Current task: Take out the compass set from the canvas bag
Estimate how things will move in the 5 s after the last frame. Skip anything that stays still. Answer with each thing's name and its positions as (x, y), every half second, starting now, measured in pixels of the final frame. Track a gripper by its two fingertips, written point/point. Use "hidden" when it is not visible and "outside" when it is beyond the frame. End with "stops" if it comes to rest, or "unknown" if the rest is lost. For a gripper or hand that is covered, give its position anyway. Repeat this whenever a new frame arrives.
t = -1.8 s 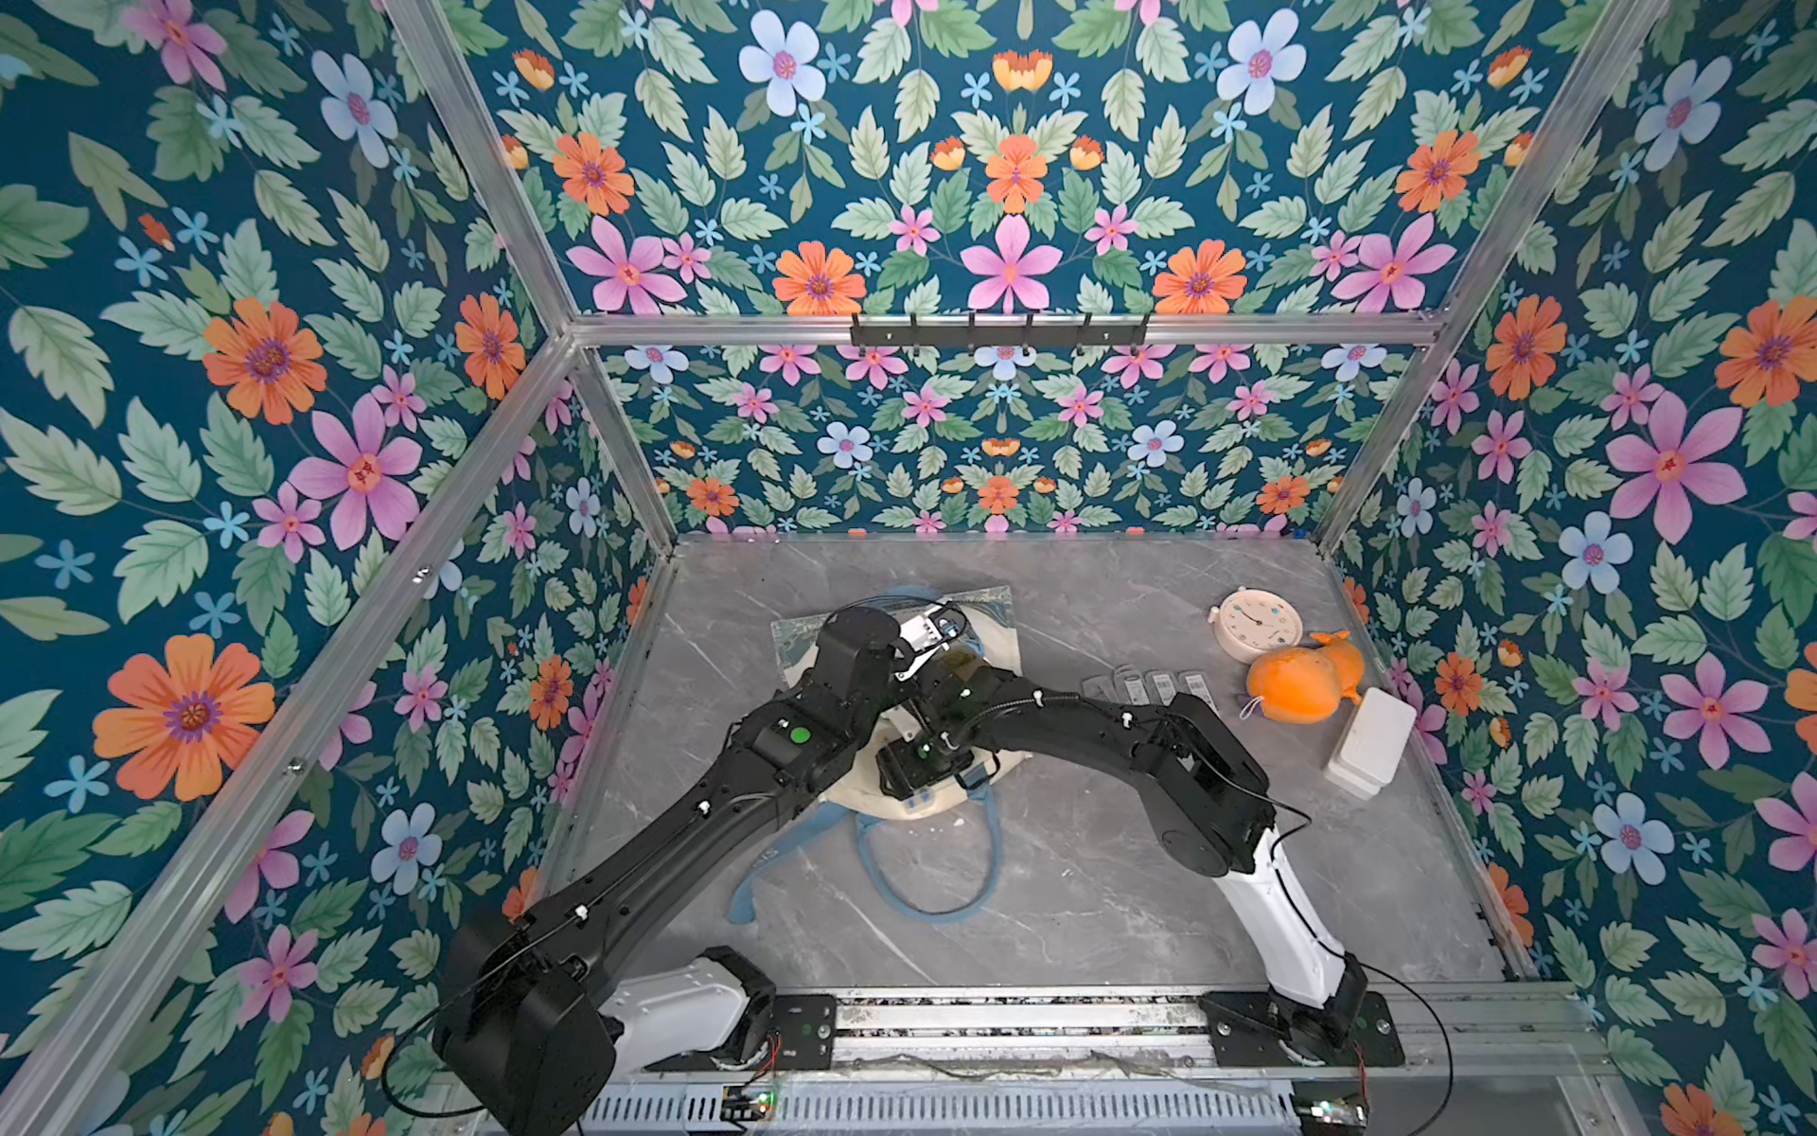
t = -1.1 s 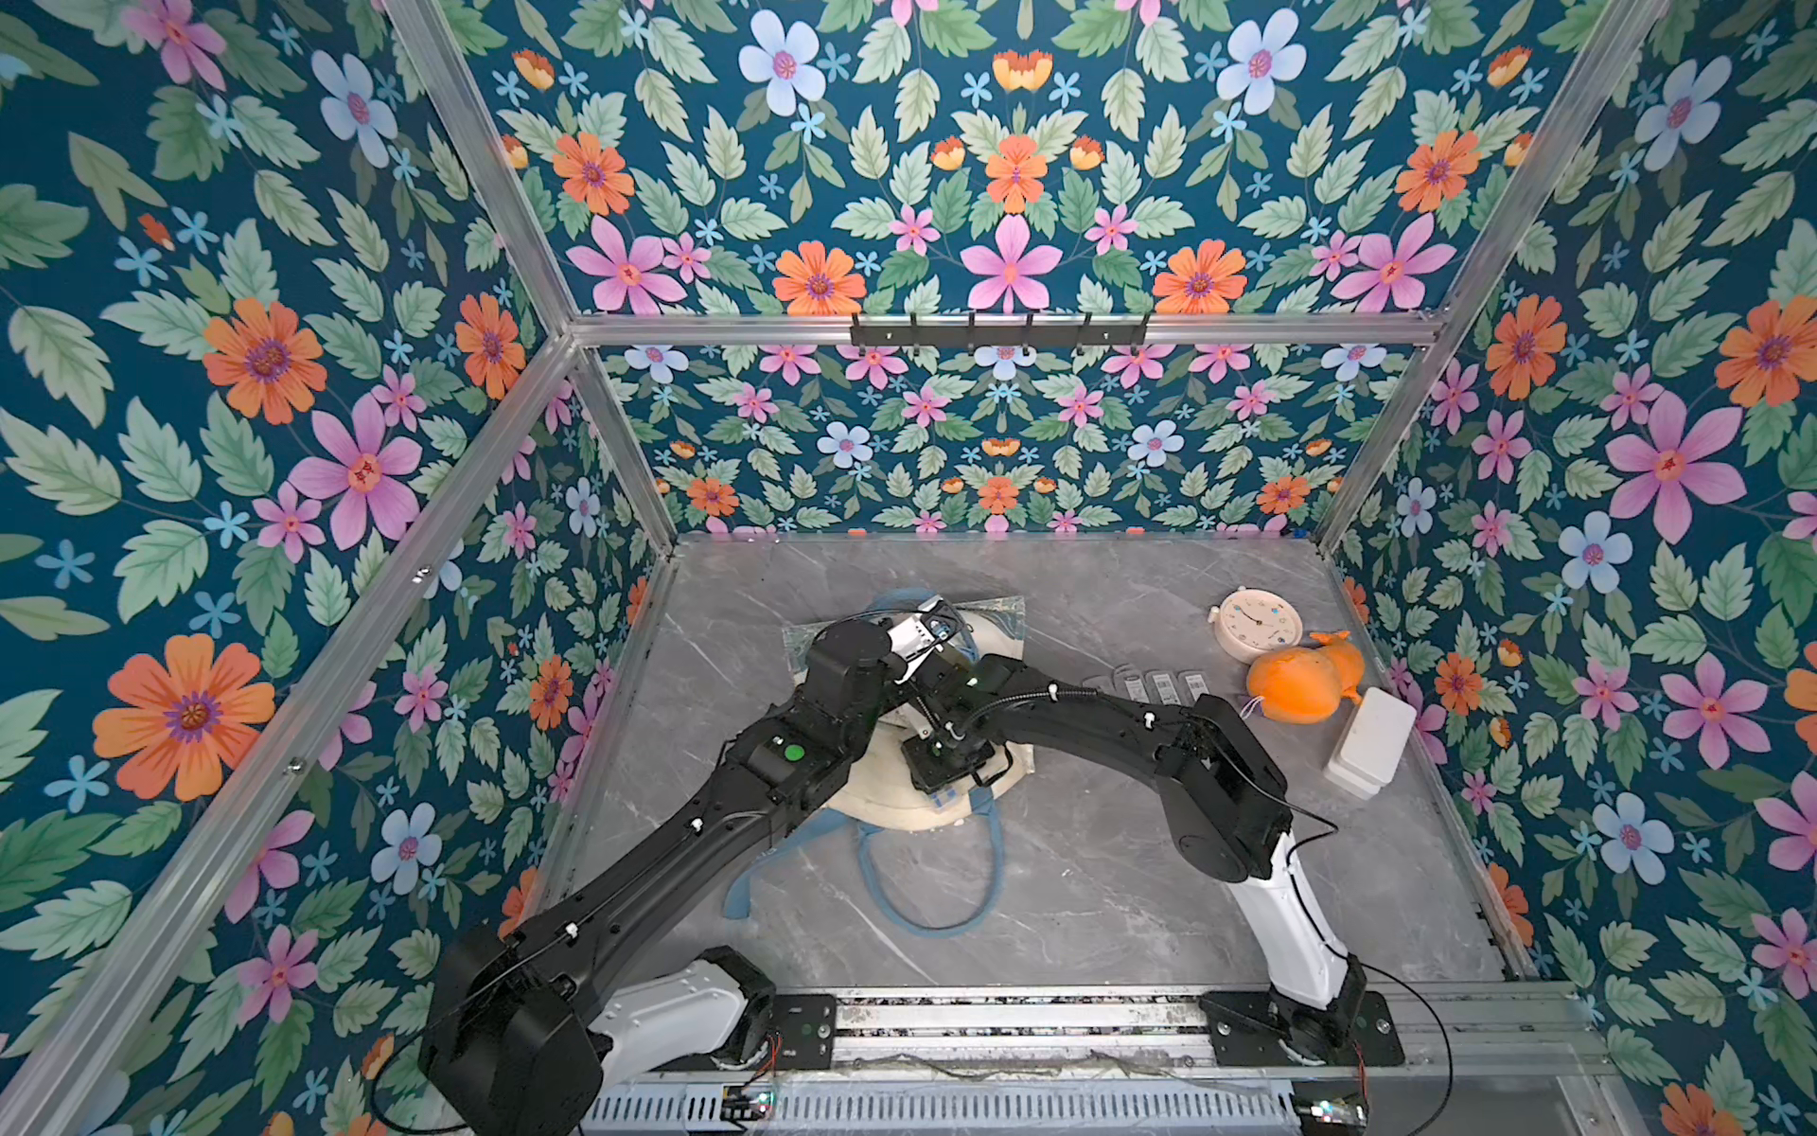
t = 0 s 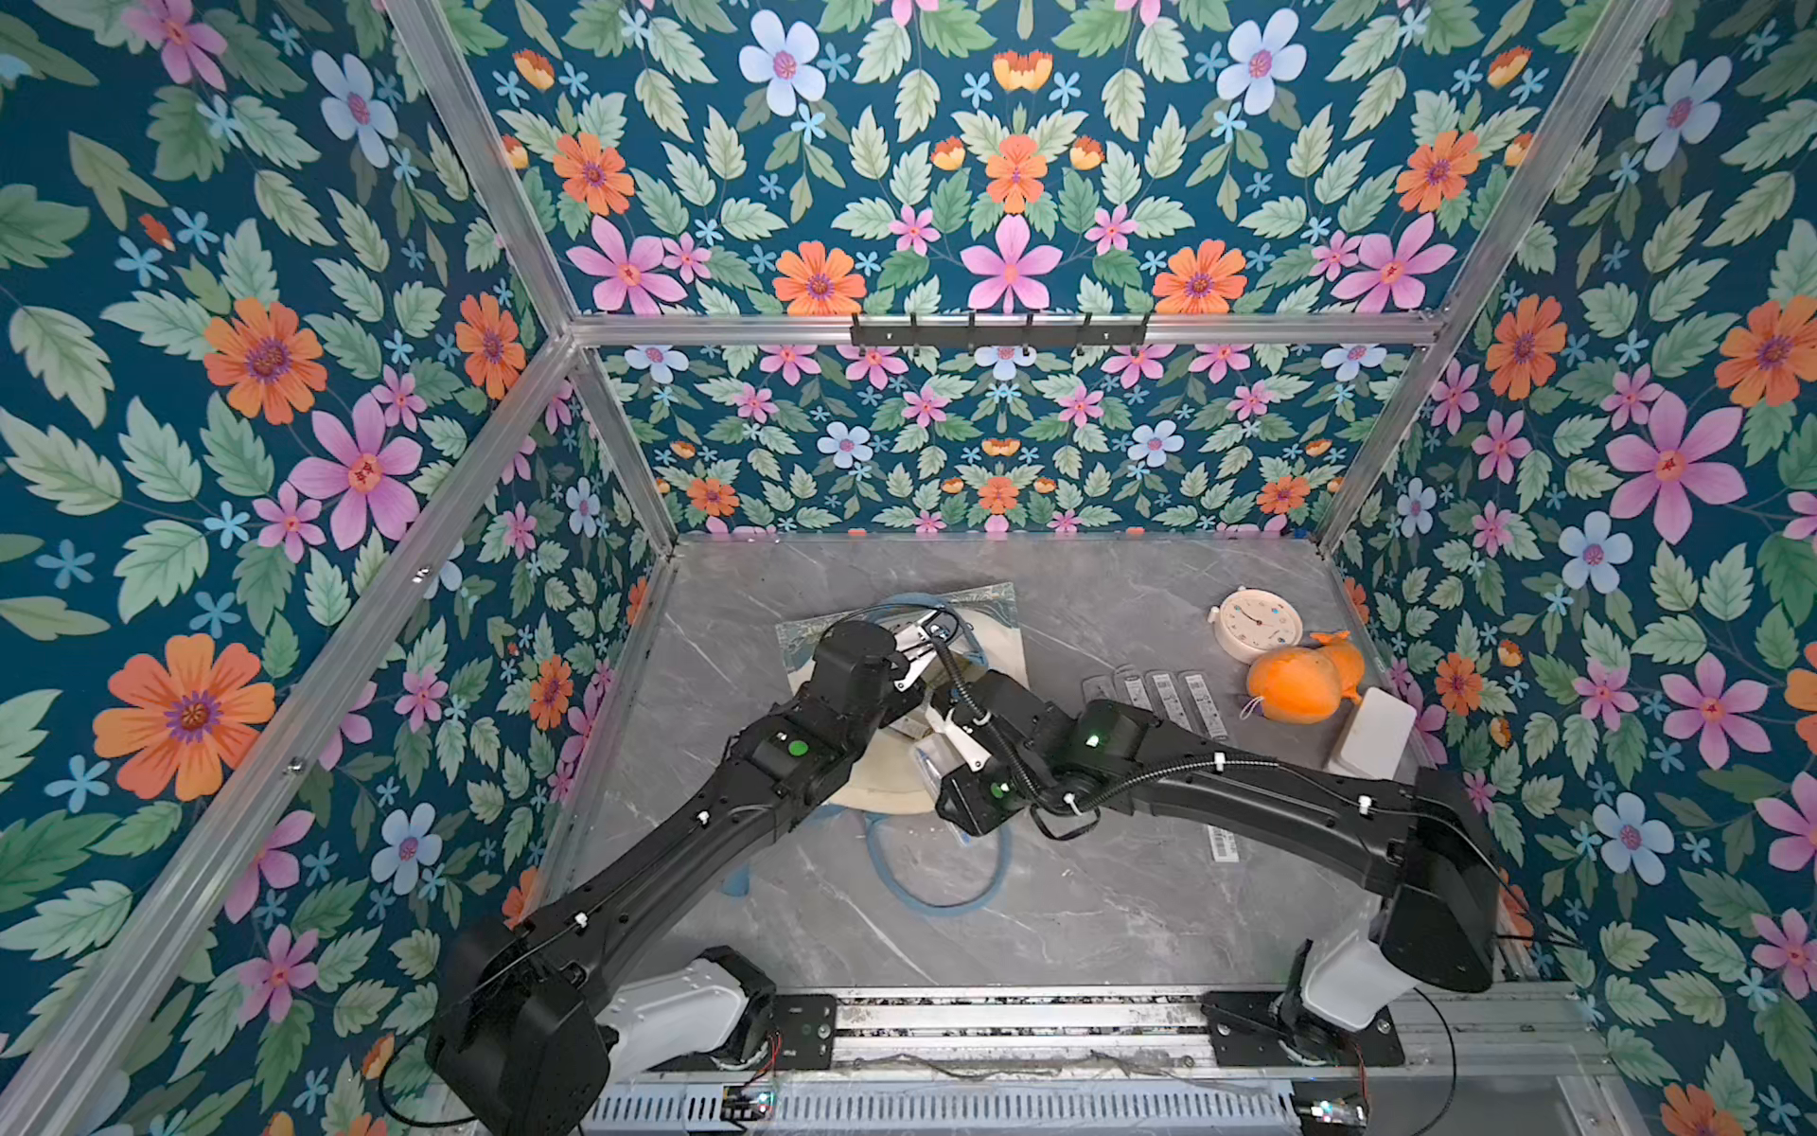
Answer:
clear case with blue compass: (948, 772) (1072, 817) (1151, 843) stops
robot's right gripper: (940, 809)/(966, 793) (1067, 825)/(1094, 817) (1133, 853)/(1163, 854) (1135, 847)/(1176, 847) (995, 830)/(1015, 795) (924, 793)/(936, 760) (922, 771)/(936, 741) (911, 751)/(931, 718) (902, 759)/(924, 728) (906, 771)/(921, 752) (932, 778)/(950, 760)

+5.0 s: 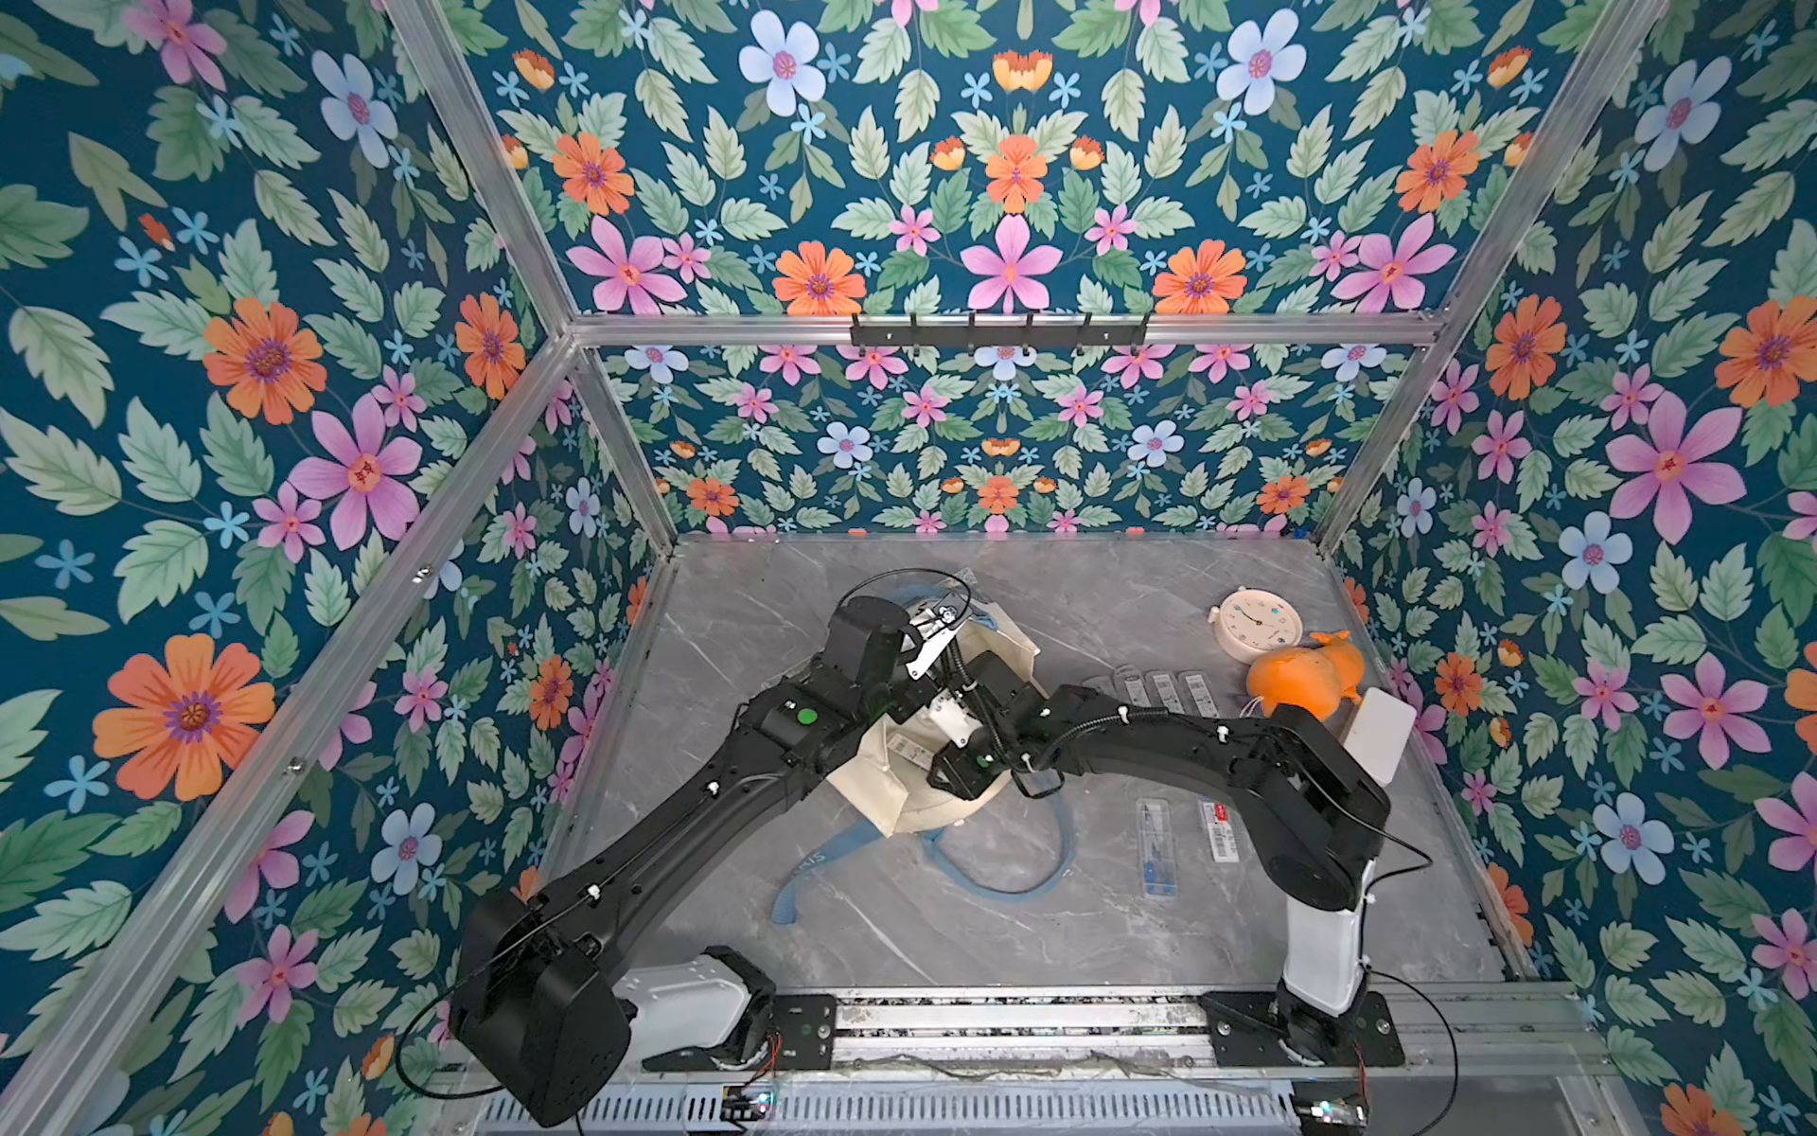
clear case with blue compass: (1155, 846) (1155, 846) hidden hidden hidden hidden hidden hidden hidden (1192, 843) (1192, 843)
clear compass case with white label: (926, 755) (942, 785) (1028, 817) hidden hidden hidden hidden hidden hidden (1147, 835) (1147, 835)
robot's right gripper: (932, 778)/(950, 760) (955, 812)/(976, 794) (1010, 852)/(1033, 833) (1107, 881)/(1139, 877) (1090, 877)/(1121, 878) (1119, 862)/(1150, 865) (1140, 866)/(1177, 866) (1127, 850)/(1169, 848) (1021, 796)/(1046, 796) (949, 716)/(972, 722) (932, 709)/(970, 716)

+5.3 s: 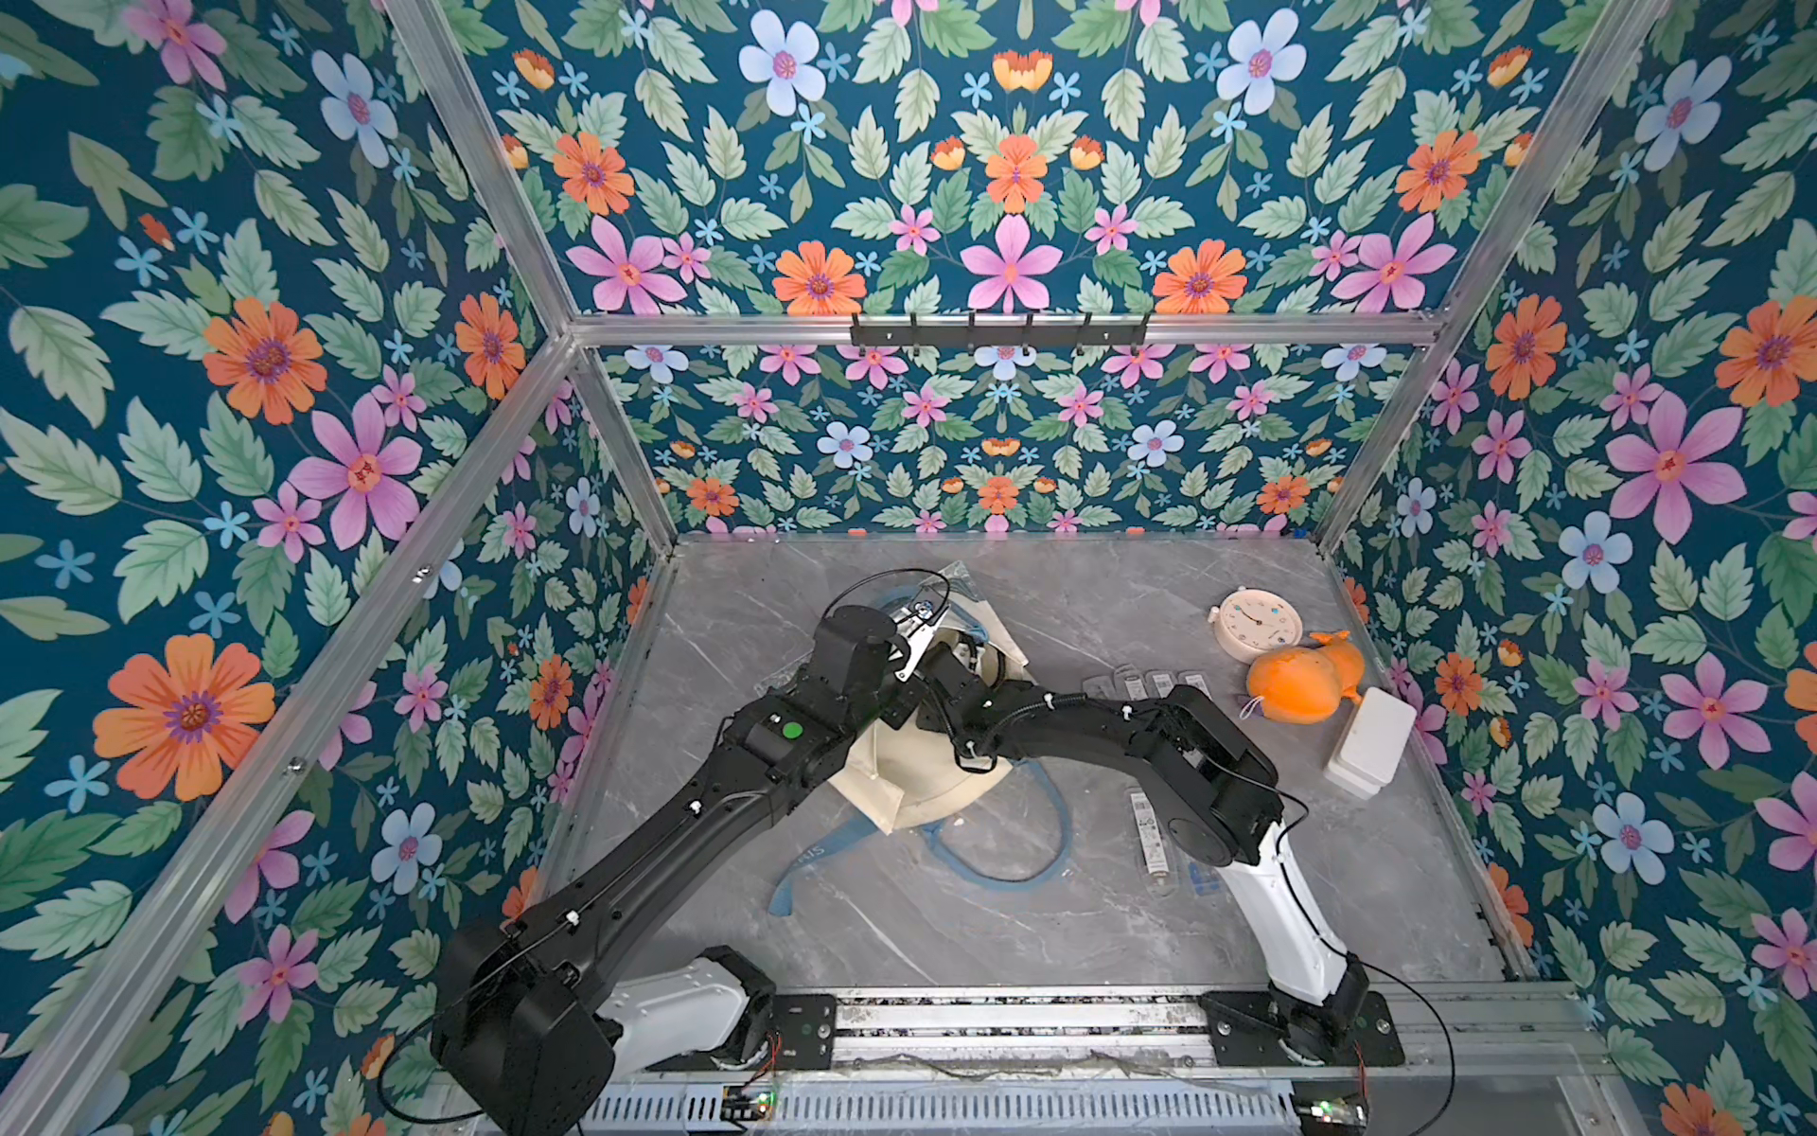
clear case with green compass: hidden (926, 733) (911, 744) hidden hidden hidden hidden (958, 787) (957, 813) (959, 825) (971, 831)
robot's right gripper: (934, 702)/(960, 707) (930, 724)/(949, 726) (919, 728)/(955, 731) (912, 736)/(948, 739) (901, 722)/(947, 723) (914, 727)/(942, 726) (924, 753)/(953, 746) (948, 796)/(976, 787) (951, 798)/(967, 791) (934, 831)/(974, 811) (952, 835)/(981, 819)

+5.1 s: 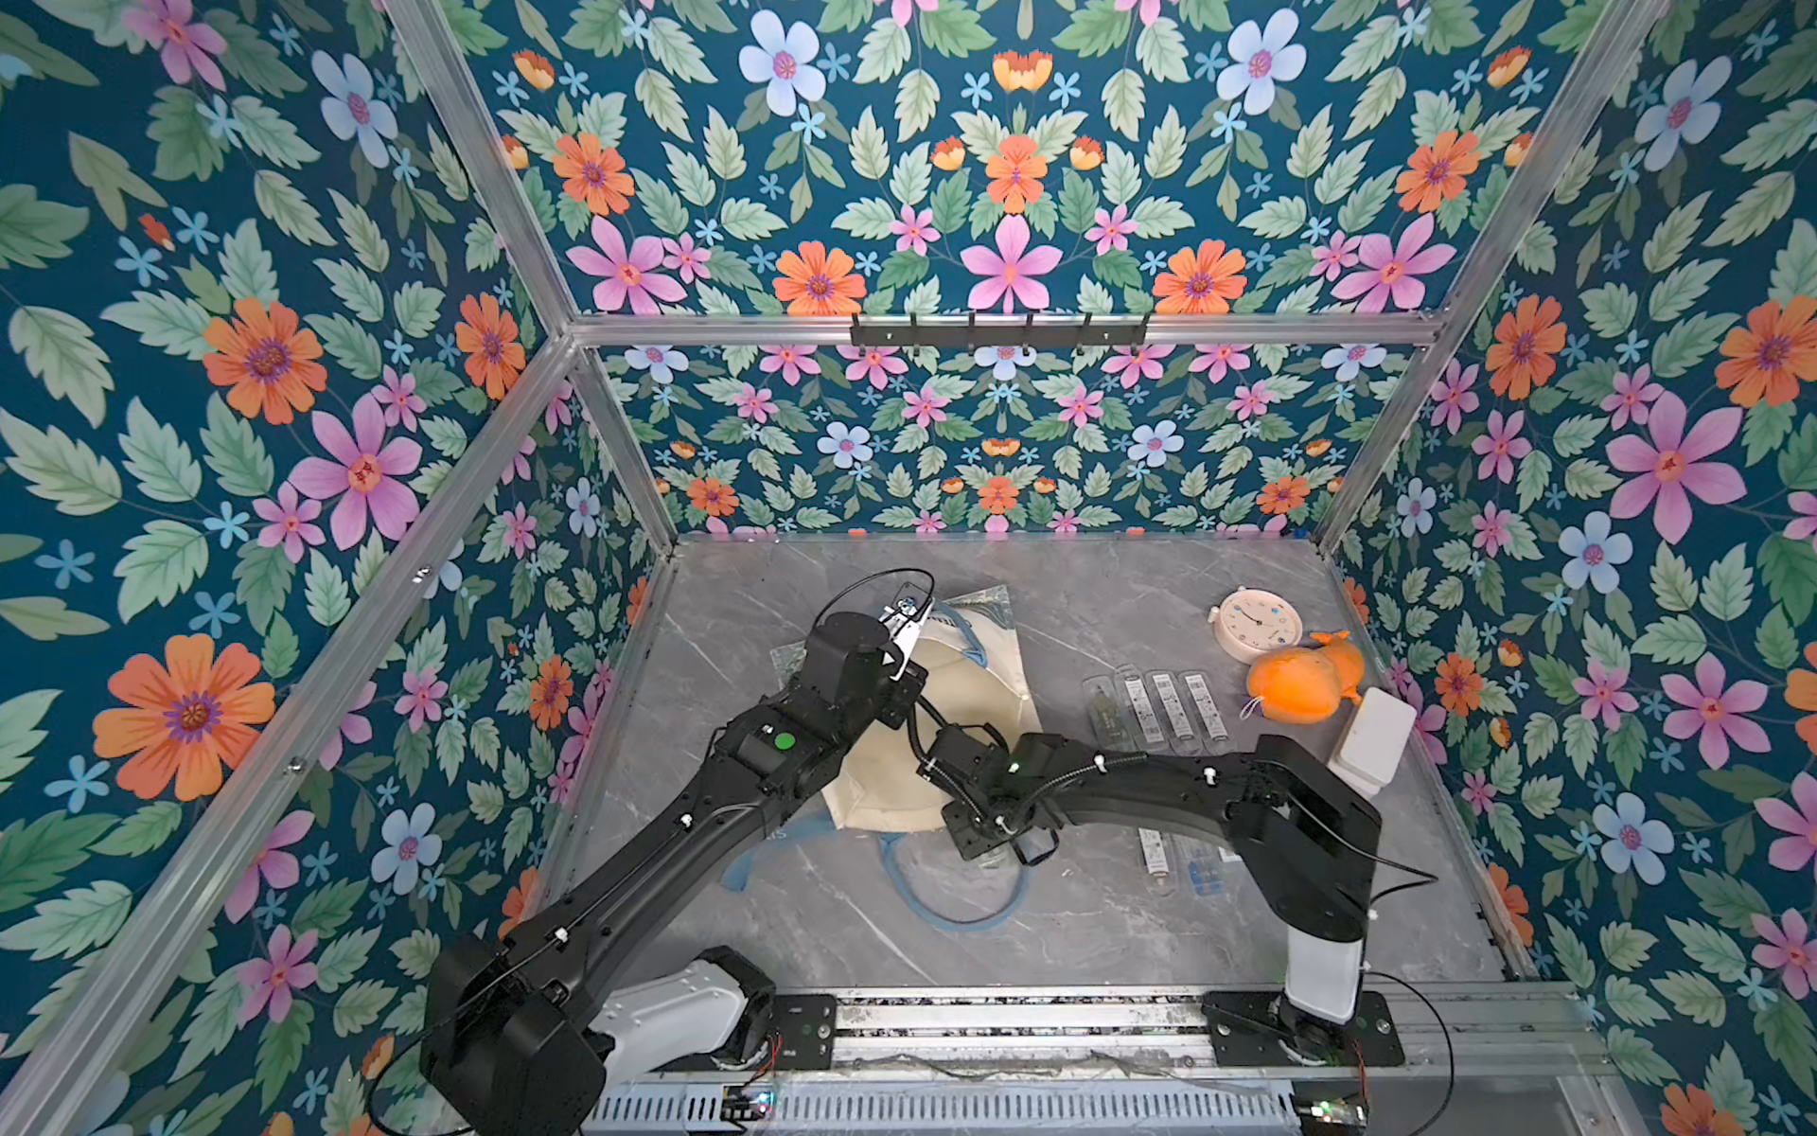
cream canvas bag with blue handles: (911, 710) (921, 707) (928, 705) (924, 709) (920, 713) (906, 710) (894, 704) (901, 688) (923, 675) stops
clear case with green compass: (974, 832) (1040, 837) (1093, 841) stops
robot's left gripper: (907, 646)/(907, 646) (903, 636)/(903, 636) (887, 612)/(887, 612) (879, 616)/(879, 616) (878, 620)/(878, 620) (860, 620)/(860, 620) (844, 614)/(844, 614) (829, 616)/(829, 616) (846, 643)/(846, 643) (846, 652)/(871, 624) (770, 607)/(835, 587)
robot's right gripper: (960, 836)/(990, 821) (984, 841)/(1015, 826) (1074, 850)/(1107, 843) (1082, 861)/(1116, 856) (1078, 849)/(1123, 842) (1076, 804)/(1120, 804) (1002, 765)/(1036, 780) (965, 730)/(967, 732) (1004, 639)/(1006, 640) (995, 629)/(1019, 640) (1051, 601)/(1088, 602)

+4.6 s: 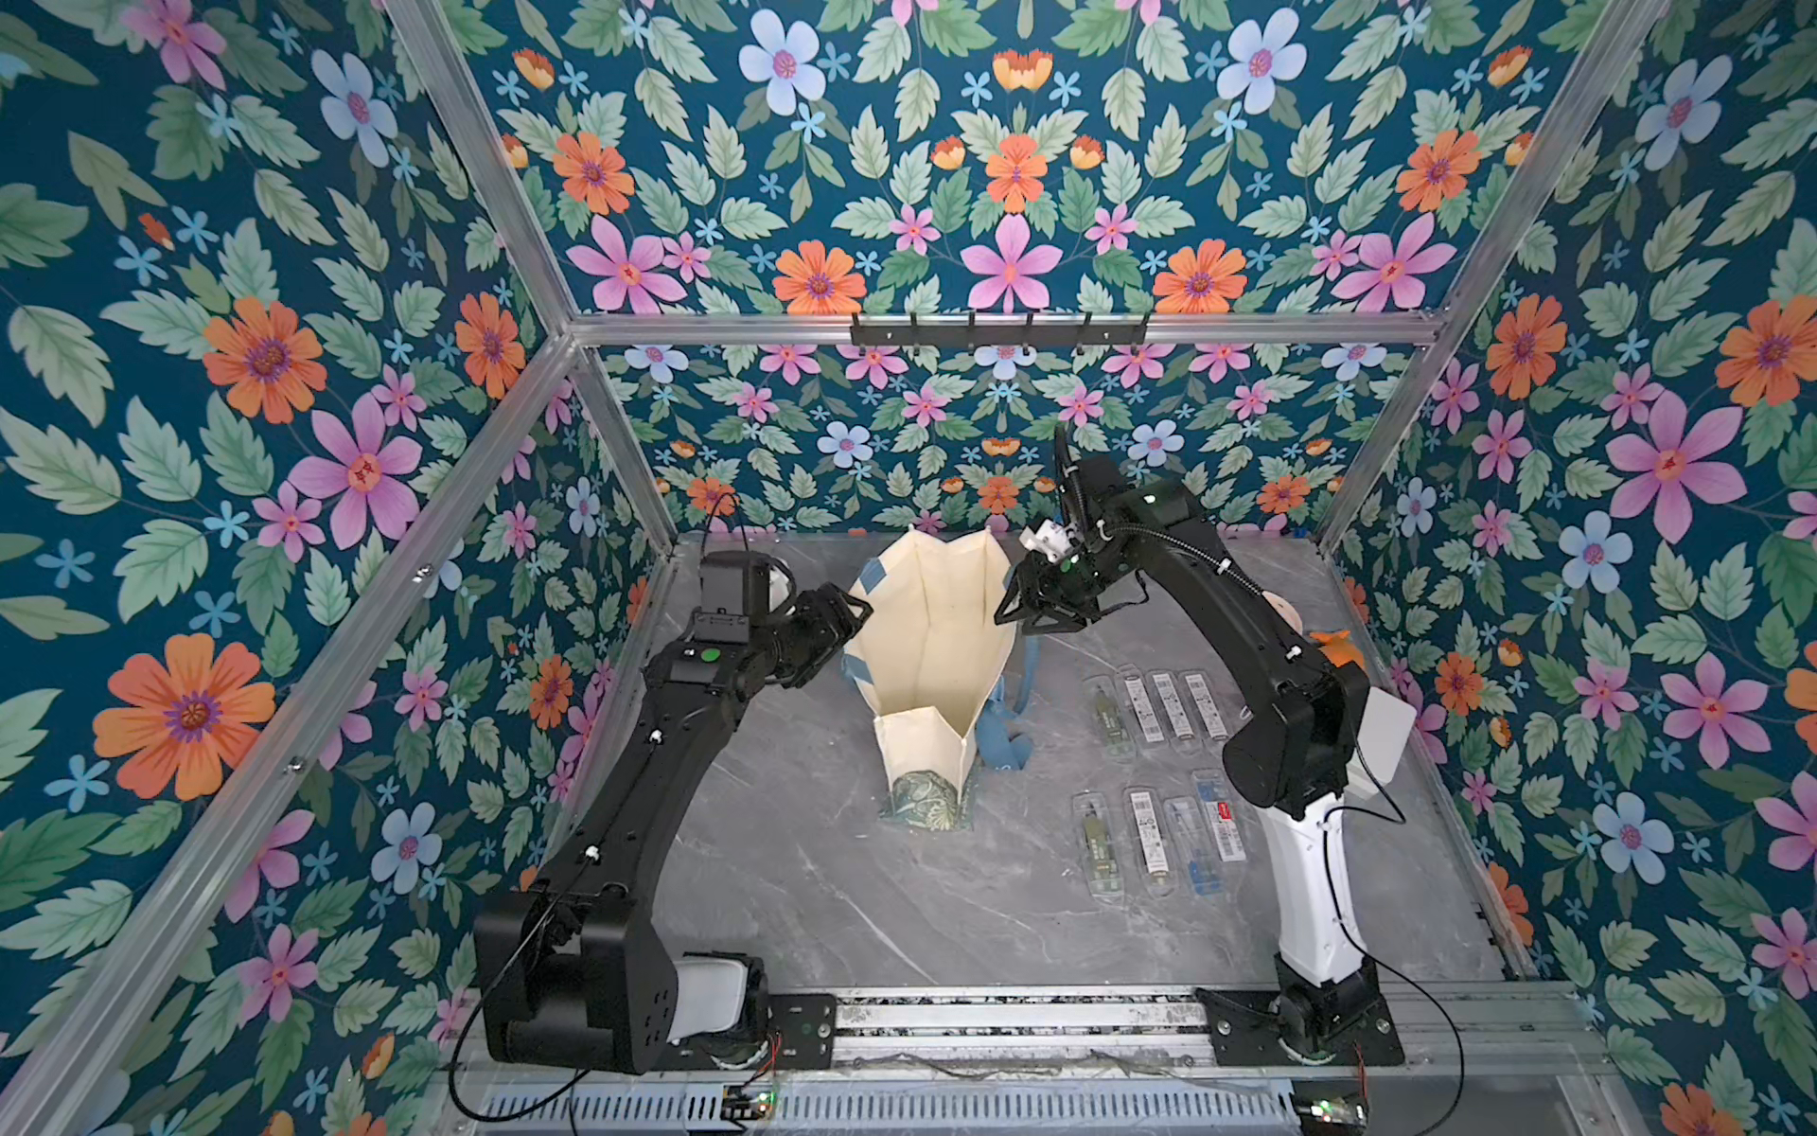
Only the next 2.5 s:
robot's left gripper: (836, 640)/(869, 606) (745, 638)/(815, 621) (687, 706)/(757, 685) (713, 707)/(777, 694) stops
robot's right gripper: (997, 619)/(1023, 629) (1078, 642)/(1117, 639) (1147, 758)/(1214, 736) (1180, 722)/(1251, 713) (1197, 700)/(1263, 697) (1196, 693)/(1262, 694)

